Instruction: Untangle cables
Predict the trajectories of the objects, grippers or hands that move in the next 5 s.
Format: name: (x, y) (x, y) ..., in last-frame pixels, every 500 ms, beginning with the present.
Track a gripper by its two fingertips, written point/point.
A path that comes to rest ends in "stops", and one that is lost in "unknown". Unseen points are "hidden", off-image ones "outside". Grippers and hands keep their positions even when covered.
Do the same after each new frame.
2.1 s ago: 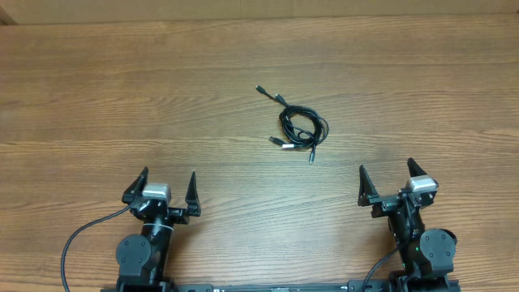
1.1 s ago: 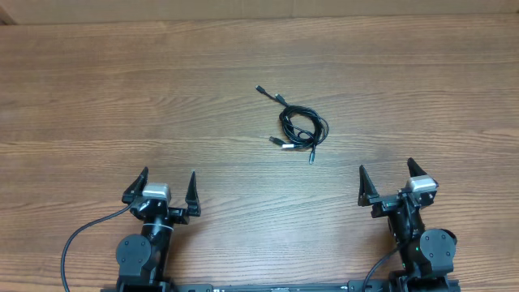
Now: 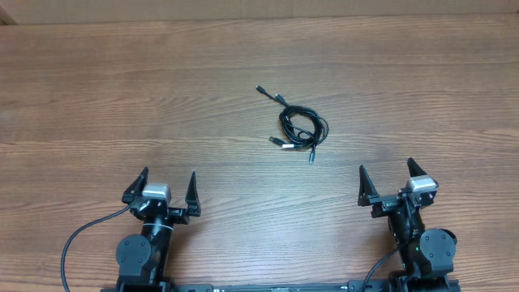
robot's left gripper: (149, 170)/(192, 173) (149, 170)/(192, 173) (149, 170)/(192, 173) (149, 170)/(192, 173) (149, 170)/(192, 173) (149, 170)/(192, 173) (149, 170)/(192, 173) (149, 170)/(192, 173) (149, 170)/(192, 173) (149, 170)/(192, 173) (124, 158)/(175, 161)

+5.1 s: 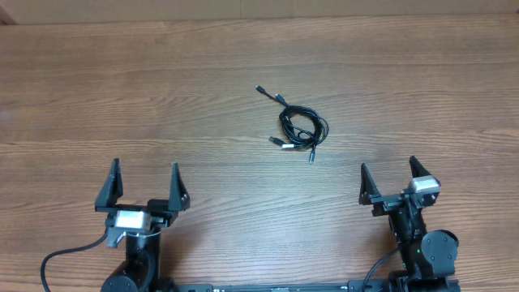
robot's left gripper: (120, 159)/(173, 162) (116, 160)/(171, 163) (108, 156)/(167, 161) (124, 77)/(183, 94) (167, 81)/(211, 87) (185, 95)/(222, 90) (195, 113)/(228, 105) (195, 122)/(227, 114) (190, 122)/(223, 115) (191, 113)/(224, 107) (215, 123)/(246, 116)
robot's right gripper: (365, 166)/(409, 158) (365, 164)/(408, 153) (374, 166)/(421, 152) (389, 142)/(440, 130) (365, 90)/(411, 92) (339, 100)/(377, 106) (334, 95)/(370, 102) (334, 95)/(370, 102) (334, 95)/(370, 102) (341, 85)/(360, 88) (342, 127)/(342, 127)

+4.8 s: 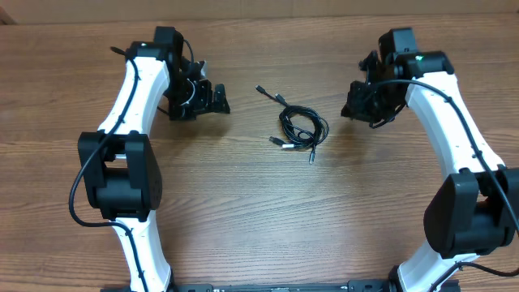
coiled black cable bundle: (299, 127) (299, 127) (299, 127) (297, 129) (292, 134) (288, 140) (281, 143) (271, 144) (262, 144) stops
robot's left gripper: (197, 118)/(229, 111) (248, 122)/(266, 121) (265, 127)/(287, 126) (269, 120)/(290, 118) (276, 116)/(299, 114) (283, 130)/(285, 130) (244, 136)/(248, 137) (224, 119)/(243, 119) (225, 147)/(239, 146) (244, 150)/(266, 149) (240, 143)/(273, 143)
robot's right gripper: (344, 114)/(349, 115) (339, 150)/(340, 150) (332, 157)/(339, 161) (318, 145)/(346, 165) (318, 139)/(346, 158) stops

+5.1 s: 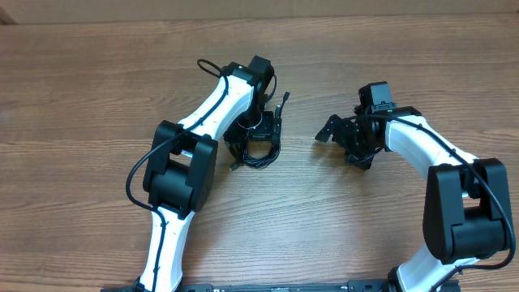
coiled black cable bundle: (259, 142) (260, 137) (264, 136) (267, 134) (264, 134) stops
robot's left gripper: (240, 143)/(273, 142) (244, 134)/(277, 134) (253, 130)/(274, 130) (254, 130)/(271, 130) (254, 130)/(277, 132) (244, 129)/(272, 132) (238, 125)/(264, 127) stops
robot's right gripper: (318, 139)/(346, 158) (318, 139)/(346, 158) (318, 139)/(346, 158) (311, 137)/(337, 156) (280, 149)/(306, 169) (276, 149)/(291, 160) (276, 149)/(283, 154) (280, 153)/(282, 154) (280, 154)/(280, 154) (275, 151)/(284, 157) (277, 148)/(284, 152)

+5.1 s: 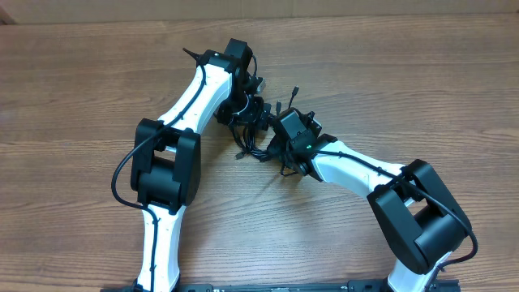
coiled black cable bundle: (262, 136) (266, 141) (270, 147) (267, 149) (263, 148) (258, 151) (256, 150) stops
robot's left gripper: (240, 124)/(267, 127) (240, 124)/(267, 127) (245, 126)/(268, 129) (261, 133)/(276, 139) (259, 132)/(269, 136) (255, 132)/(267, 137) (258, 133)/(259, 134) (255, 131)/(255, 131) (247, 130)/(247, 130) stops
robot's right gripper: (278, 149)/(282, 151) (282, 154)/(282, 154) (292, 161)/(292, 161) (287, 151)/(287, 151) (279, 149)/(283, 151) (269, 151)/(279, 154) (263, 150)/(271, 152) (261, 159)/(268, 161) (256, 179)/(262, 182) (249, 178)/(252, 180) (248, 175)/(252, 178)

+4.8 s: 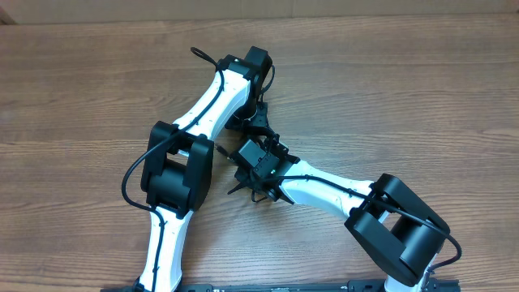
robot's right gripper: (248, 175)/(253, 178) (250, 177)/(250, 177) (256, 171)/(256, 171) (255, 160)/(255, 160) (262, 147)/(265, 149) (258, 159)/(258, 159) (262, 176)/(262, 176) (254, 183)/(254, 183) (249, 184)/(249, 184) (249, 182)/(249, 182) (252, 172)/(252, 172)

